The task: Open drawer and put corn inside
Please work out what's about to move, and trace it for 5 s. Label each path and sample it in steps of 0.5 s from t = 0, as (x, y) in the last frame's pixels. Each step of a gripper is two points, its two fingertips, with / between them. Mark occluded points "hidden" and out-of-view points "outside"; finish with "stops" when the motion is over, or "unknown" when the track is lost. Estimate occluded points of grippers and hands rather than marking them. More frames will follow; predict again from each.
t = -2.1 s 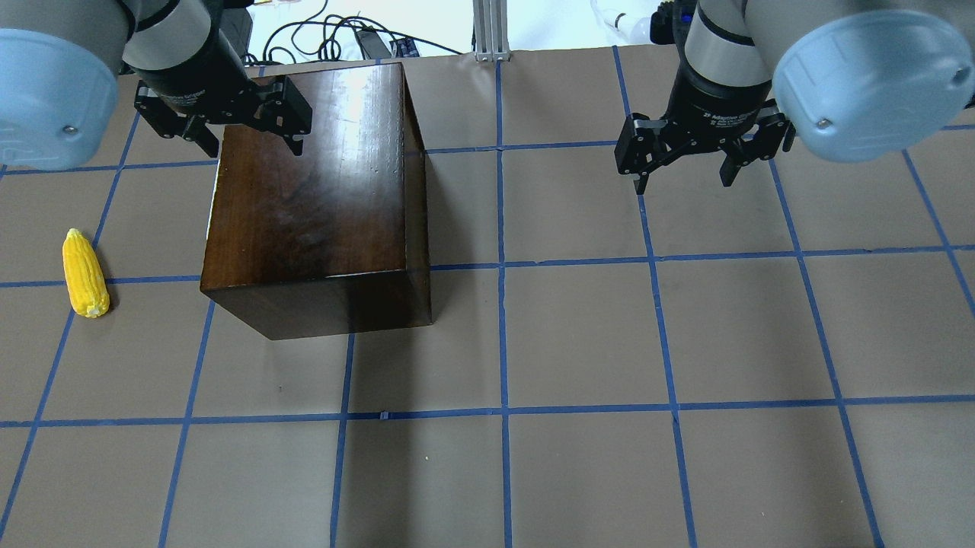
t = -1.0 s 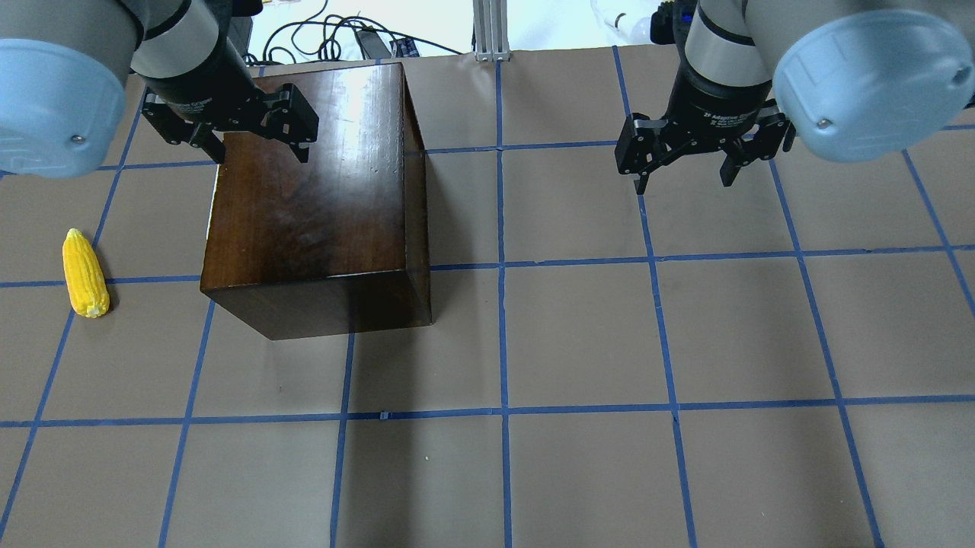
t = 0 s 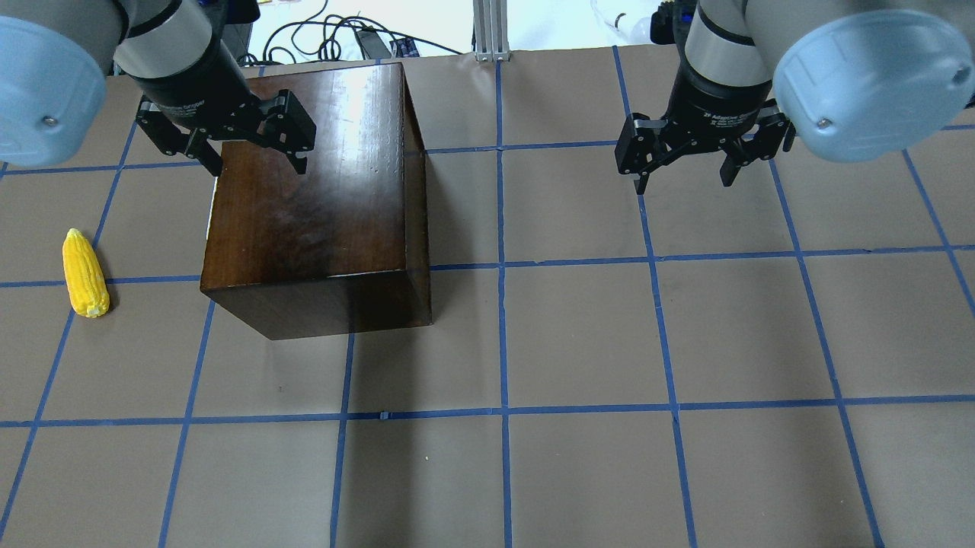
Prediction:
robot's left gripper: (223, 171)/(300, 168) (199, 166)/(273, 158) (135, 168)/(203, 159) (120, 193)/(178, 182) (136, 201)/(187, 194) (155, 201)/(202, 193) (162, 207)/(209, 195) (169, 213)/(214, 199) (172, 215)/(217, 201) (175, 215)/(220, 200) (180, 216)/(224, 201)

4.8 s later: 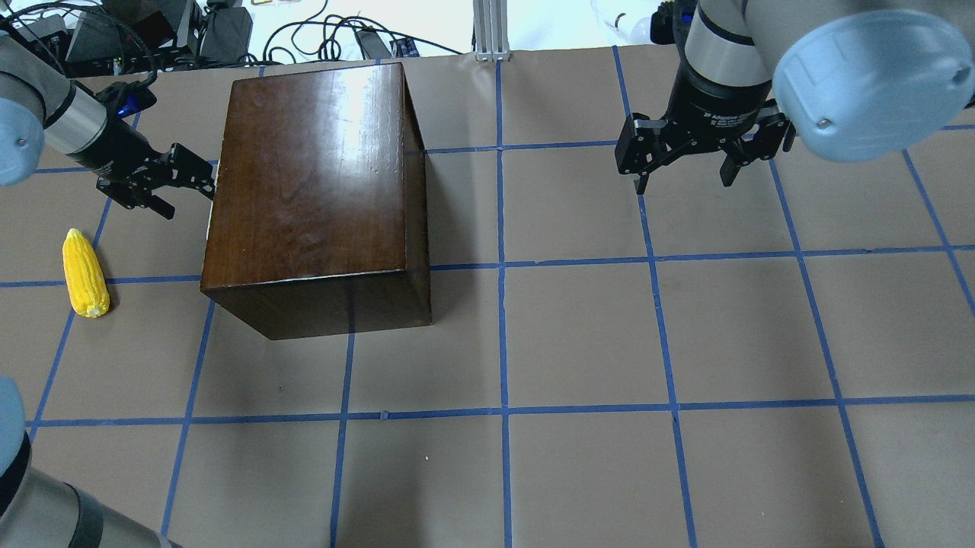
wooden drawer: hidden hidden (239, 201) (231, 202) (215, 205) (199, 207) (195, 208) stops
robot's left gripper: (178, 214)/(222, 199) (182, 216)/(226, 202) (178, 213)/(221, 200) (158, 217)/(201, 202) (140, 222)/(182, 207) (124, 226)/(167, 210) (118, 228)/(160, 212) (115, 226)/(157, 210) (90, 217)/(136, 203) (45, 221)/(99, 212) (34, 253)/(85, 245)

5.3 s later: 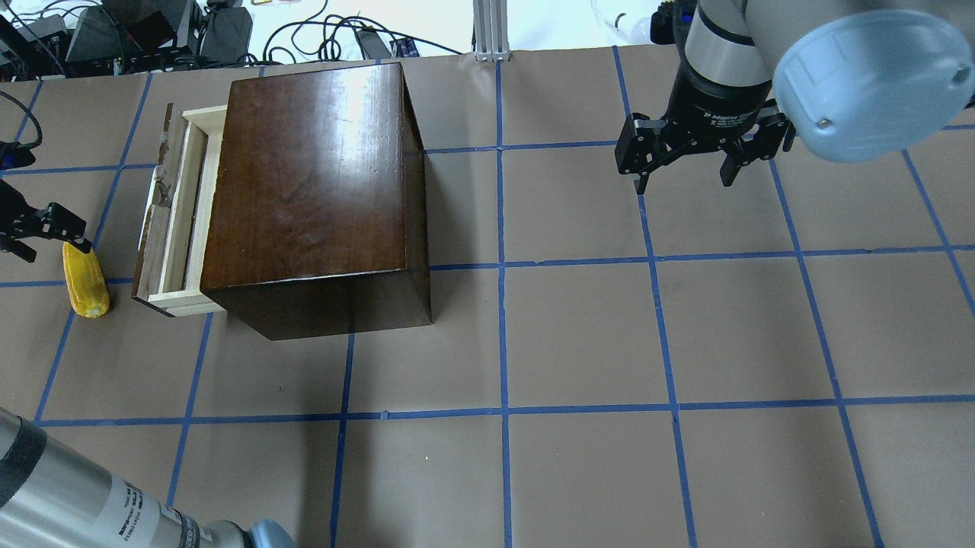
yellow corn cob: (85, 272) (85, 272) (84, 274) (78, 273) (66, 261) (51, 222) (69, 181) (119, 164) (147, 166) (169, 172) (183, 183)
robot's left gripper: (44, 265)/(94, 256) (56, 273)/(104, 264) (64, 273)/(106, 266) (79, 272)/(100, 269) (64, 256)/(79, 254) (41, 218)/(57, 217) (69, 175)/(84, 175) (127, 158)/(141, 159) (159, 152)/(174, 153) (172, 166)/(187, 165) (173, 176)/(201, 173)

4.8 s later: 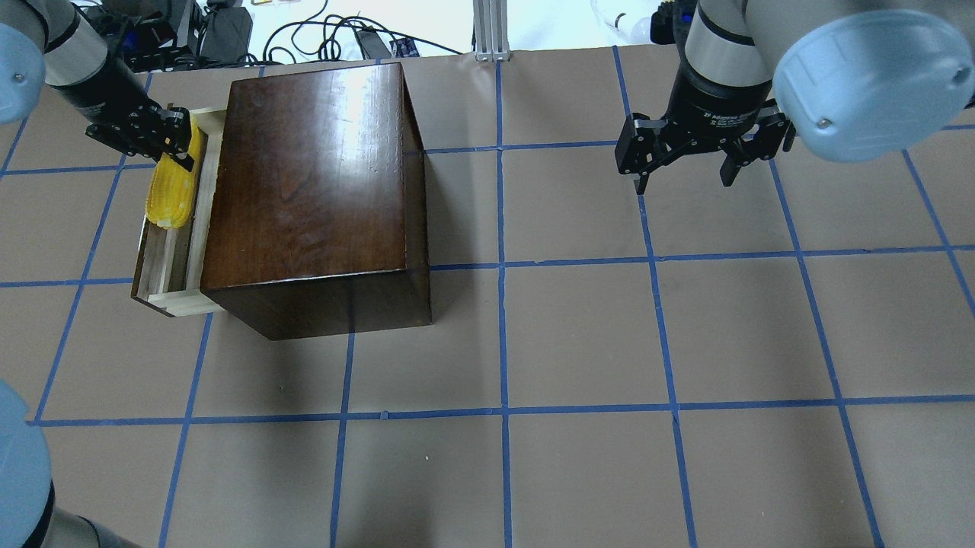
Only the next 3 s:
yellow corn cob: (175, 178) (195, 189) stops
robot's left gripper: (178, 172)/(194, 171) (159, 177)/(210, 173) (136, 163)/(195, 158) (141, 127)/(211, 121) (207, 126)/(285, 126) (219, 151)/(297, 153) (211, 148)/(290, 149)

